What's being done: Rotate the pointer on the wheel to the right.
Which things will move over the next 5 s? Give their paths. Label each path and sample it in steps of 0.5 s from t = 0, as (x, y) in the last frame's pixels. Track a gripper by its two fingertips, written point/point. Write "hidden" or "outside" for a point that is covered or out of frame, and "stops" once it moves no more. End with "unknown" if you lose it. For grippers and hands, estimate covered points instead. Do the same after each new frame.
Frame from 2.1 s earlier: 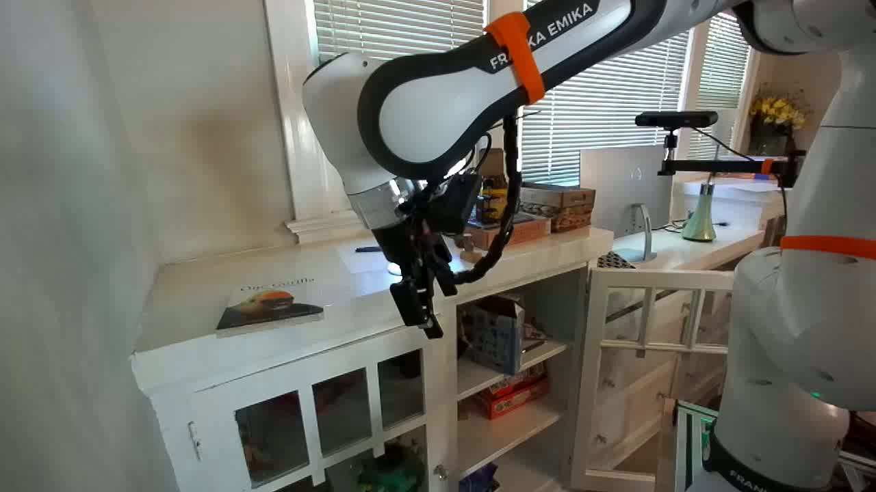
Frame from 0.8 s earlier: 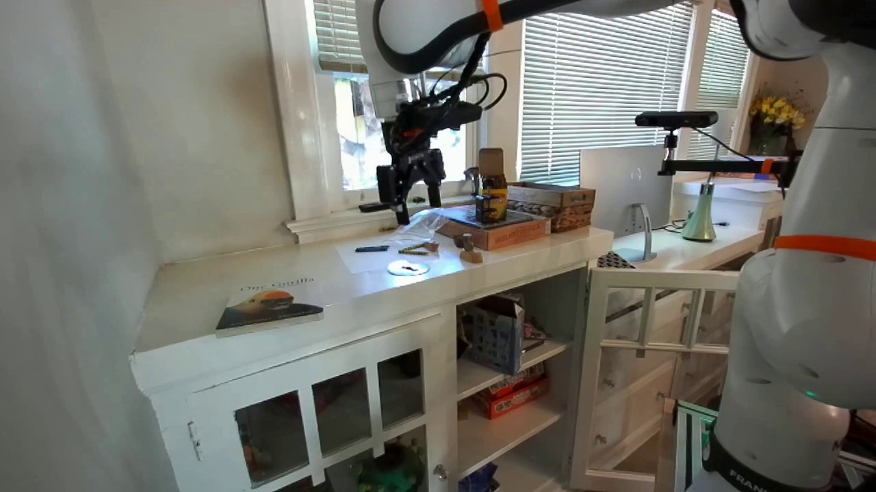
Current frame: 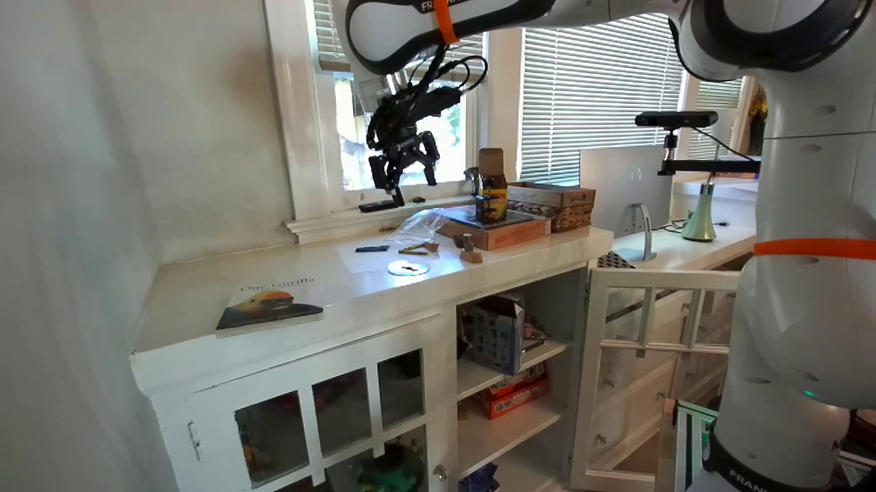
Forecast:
gripper: (432, 185)/(402, 204) (432, 184)/(402, 203) (434, 183)/(405, 201) (454, 187)/(431, 195) (454, 189)/(430, 197) (443, 218)/(433, 222) (436, 241)/(436, 241) (431, 250)/(431, 250) (430, 252)/(430, 252) (424, 256)/(424, 256) (417, 261)/(417, 261)

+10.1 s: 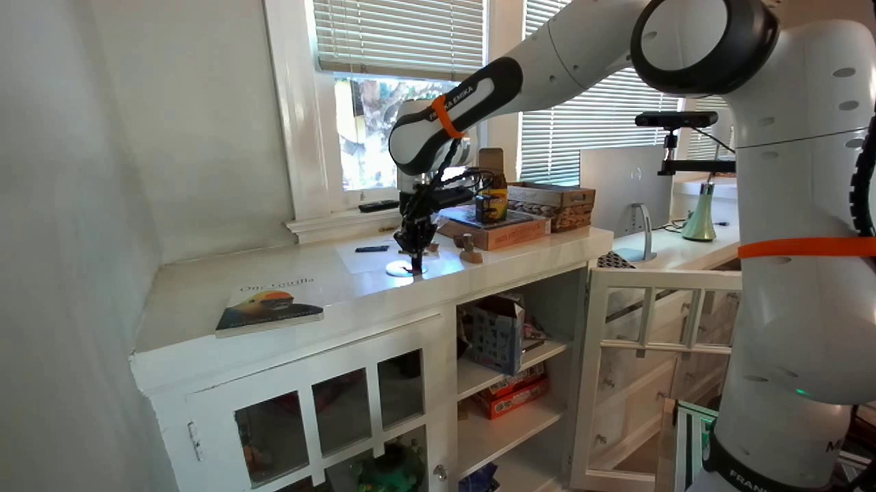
gripper: (417, 267)/(417, 267) (414, 268)/(414, 268) (413, 268)/(413, 268) (411, 268)/(411, 268) (407, 269)/(407, 269) (404, 270)/(404, 270) (403, 271)/(403, 271) (402, 272)/(402, 272) (399, 270)/(398, 270) (408, 266)/(407, 266) (439, 232)/(428, 236)

